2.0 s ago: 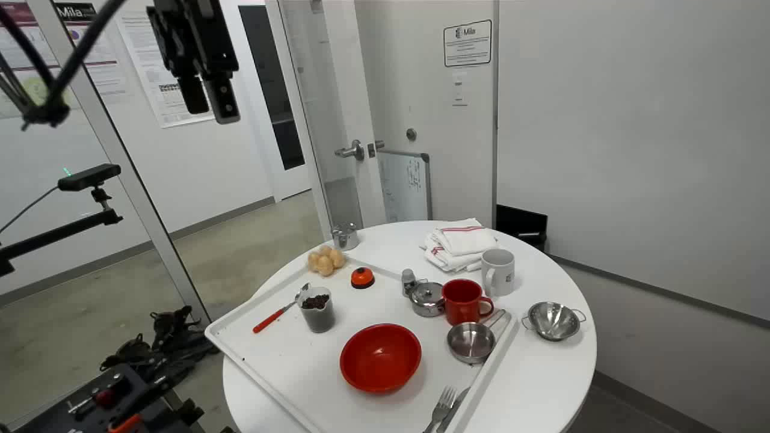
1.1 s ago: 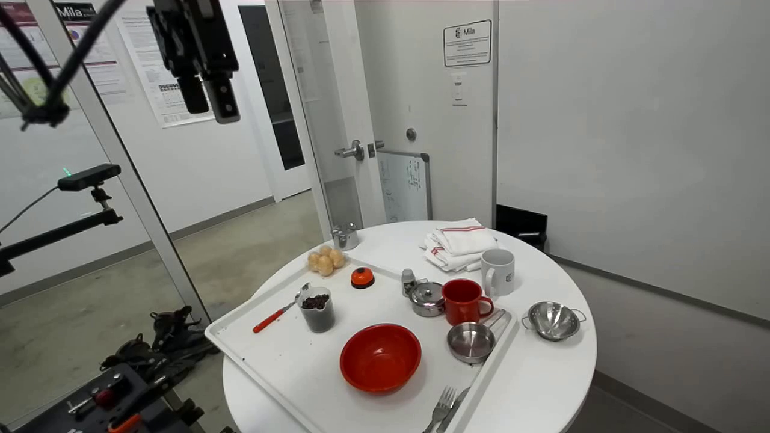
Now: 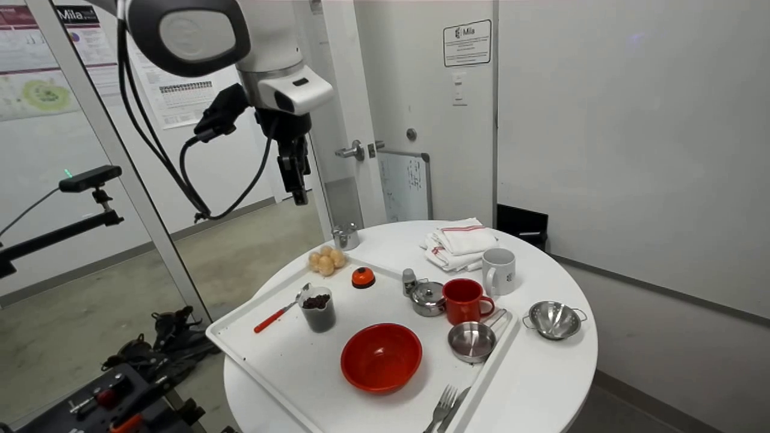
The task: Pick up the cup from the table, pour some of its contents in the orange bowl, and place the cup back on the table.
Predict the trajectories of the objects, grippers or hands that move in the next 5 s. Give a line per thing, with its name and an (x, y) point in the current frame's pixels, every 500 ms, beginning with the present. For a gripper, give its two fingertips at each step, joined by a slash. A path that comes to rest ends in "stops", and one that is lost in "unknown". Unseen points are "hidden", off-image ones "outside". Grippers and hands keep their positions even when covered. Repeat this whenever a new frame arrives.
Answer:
clear cup with dark contents: (316, 309) (316, 309) (316, 309) (316, 309) (316, 309) (316, 309) (316, 309) (327, 307) (341, 305) (351, 308) (355, 301)
gripper: (304, 204)/(306, 176) (310, 234)/(321, 208) (316, 246)/(329, 220) (318, 274)/(340, 249) (285, 278)/(308, 257) (285, 286)/(308, 268) (297, 296)/(323, 280) (308, 294)/(320, 287) (320, 291)/(327, 286) (334, 294)/(343, 288) (332, 283)/(340, 276)

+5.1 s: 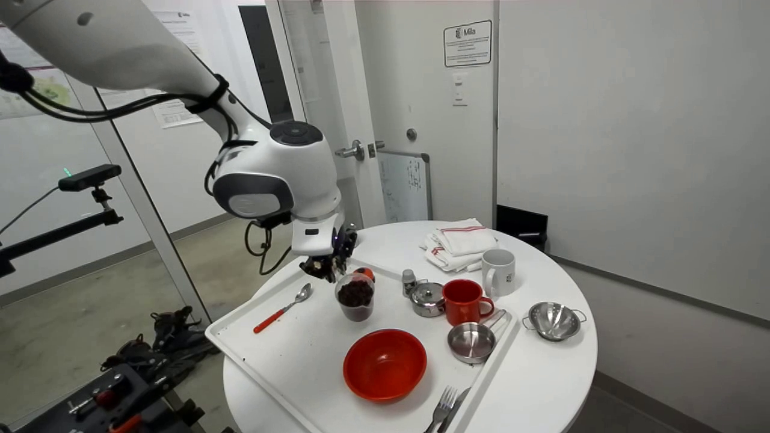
clear cup with dark contents: (355, 297) (358, 309) (349, 310) (349, 314) (368, 318) (381, 325) (378, 329) (366, 314) (364, 299) (338, 293) (332, 307)
gripper: (333, 281)/(341, 274) (335, 293)/(344, 286) (321, 296)/(329, 288) (319, 300)/(328, 291) (346, 295)/(356, 289) (360, 285)/(372, 282) (358, 278)/(370, 276) (344, 290)/(356, 286) (344, 283)/(353, 276) (310, 275)/(318, 268) (306, 289)/(313, 283)

